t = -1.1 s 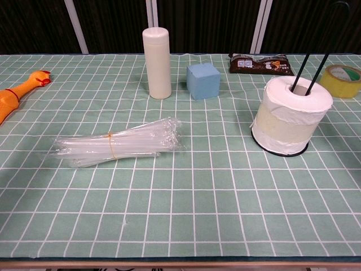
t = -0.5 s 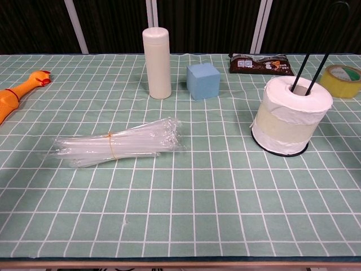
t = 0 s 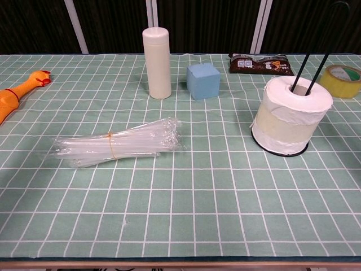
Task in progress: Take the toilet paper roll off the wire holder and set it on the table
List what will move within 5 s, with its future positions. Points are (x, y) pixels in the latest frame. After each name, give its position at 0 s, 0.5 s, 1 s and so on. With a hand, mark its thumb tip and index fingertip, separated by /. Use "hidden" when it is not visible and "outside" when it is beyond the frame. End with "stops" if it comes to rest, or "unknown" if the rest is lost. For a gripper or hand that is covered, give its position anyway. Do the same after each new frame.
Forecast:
white toilet paper roll: (290, 116) (290, 116) (290, 116) (290, 115) (290, 114) (289, 111) (287, 108) (290, 103) (304, 74) (329, 18) hidden
black wire holder: (299, 91) (299, 91) (299, 91) (299, 91) (298, 90) (296, 88) (294, 86) (294, 85) (296, 85) (300, 83) (301, 82)
black robot hand: outside outside outside (320, 155)/(331, 105) (295, 139)/(312, 97) (284, 130)/(303, 93) (279, 125)/(299, 91) (284, 116)/(302, 84) (303, 82)/(319, 58) (341, 16)/(349, 10) outside

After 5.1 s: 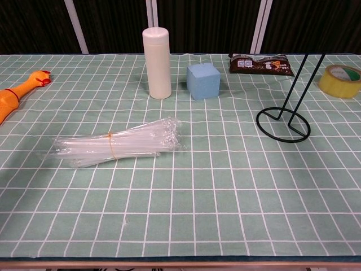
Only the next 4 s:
white toilet paper roll: hidden hidden hidden (352, 110) (312, 128) (303, 134) (308, 142) stops
black robot hand: outside outside outside outside (320, 147)/(333, 103) (307, 153)/(325, 108) outside outside outside

